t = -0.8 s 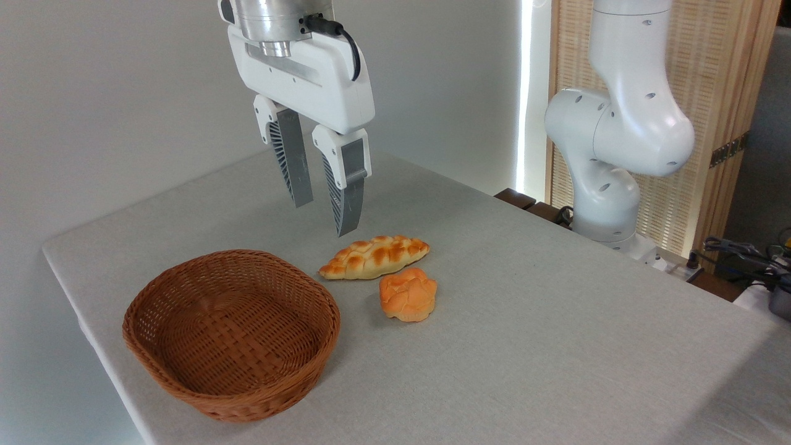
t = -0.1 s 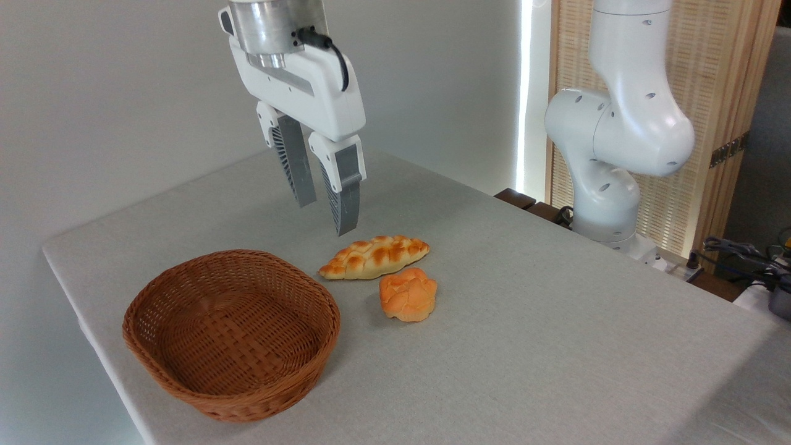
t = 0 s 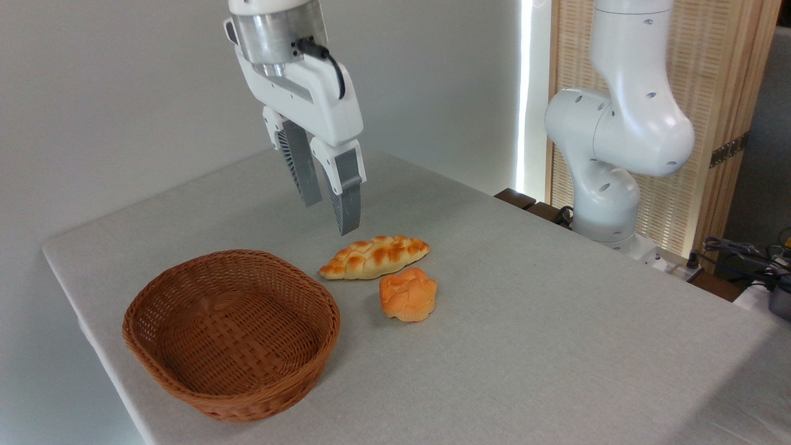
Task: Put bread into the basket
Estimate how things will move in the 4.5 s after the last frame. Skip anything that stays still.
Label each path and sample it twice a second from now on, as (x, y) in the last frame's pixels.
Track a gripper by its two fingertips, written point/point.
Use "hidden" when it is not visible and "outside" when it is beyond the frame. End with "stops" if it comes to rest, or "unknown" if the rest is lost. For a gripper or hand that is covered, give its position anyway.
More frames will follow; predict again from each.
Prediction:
round orange bread roll: (408, 295) (408, 295) (408, 295) (410, 296) (388, 277) (338, 290) (280, 334) (245, 358) stops
robot gripper: (313, 204)/(350, 231) (372, 247)/(404, 272) (388, 275)/(419, 301) (399, 291)/(420, 308) (378, 270)/(391, 281) (331, 277)/(342, 288) (279, 315)/(290, 327) (241, 319)/(260, 354) (267, 244)/(298, 274) (303, 211)/(339, 237)

